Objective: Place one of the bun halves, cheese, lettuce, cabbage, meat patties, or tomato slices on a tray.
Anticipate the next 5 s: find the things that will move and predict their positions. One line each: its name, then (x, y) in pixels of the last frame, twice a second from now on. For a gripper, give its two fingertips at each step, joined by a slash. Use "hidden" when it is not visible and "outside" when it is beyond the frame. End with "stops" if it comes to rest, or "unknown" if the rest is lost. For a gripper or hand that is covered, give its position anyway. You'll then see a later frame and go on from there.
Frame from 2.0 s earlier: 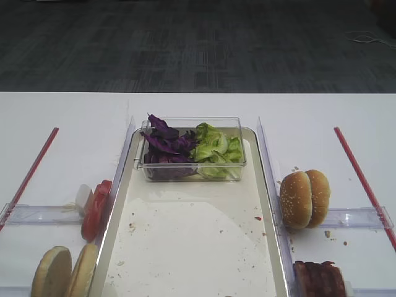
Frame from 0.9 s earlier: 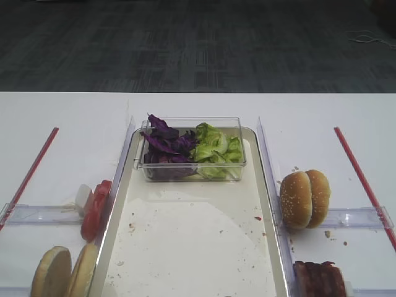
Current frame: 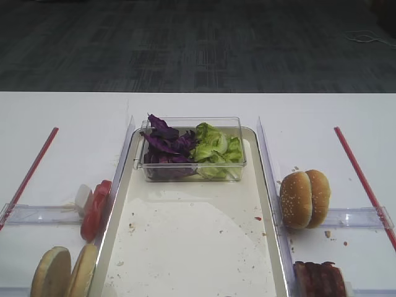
plain bun half: (82, 274) (82, 274) (82, 274) (82, 274) (82, 274) (81, 275) (76, 276) (70, 277) (67, 271) (75, 231) (65, 203)
robot's left gripper: outside outside outside/(34, 252) (58, 242)/(94, 245) (69, 260)/(104, 264) (72, 275)/(106, 281) (65, 274)/(96, 281) (72, 276)/(81, 278) (74, 262)/(82, 263) (90, 207)/(97, 208) (62, 186)/(69, 187)

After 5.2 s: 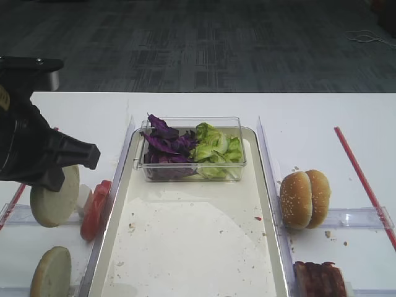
plain bun half: (55, 195) (136, 171) (196, 167) (196, 201) (192, 232) (194, 236) stops
robot's left gripper: (54, 180)/(61, 181) (141, 169)/(146, 169) (197, 143)/(201, 140) (195, 206)/(199, 204) (185, 224)/(190, 223) (168, 221)/(195, 213) (174, 199)/(201, 190) (175, 142)/(205, 130) (116, 171)/(147, 174) (44, 182)/(78, 195) outside

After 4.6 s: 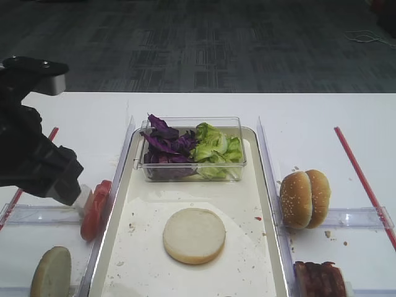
robot's left gripper: (38, 181)/(73, 192) outside outside outside outside stops

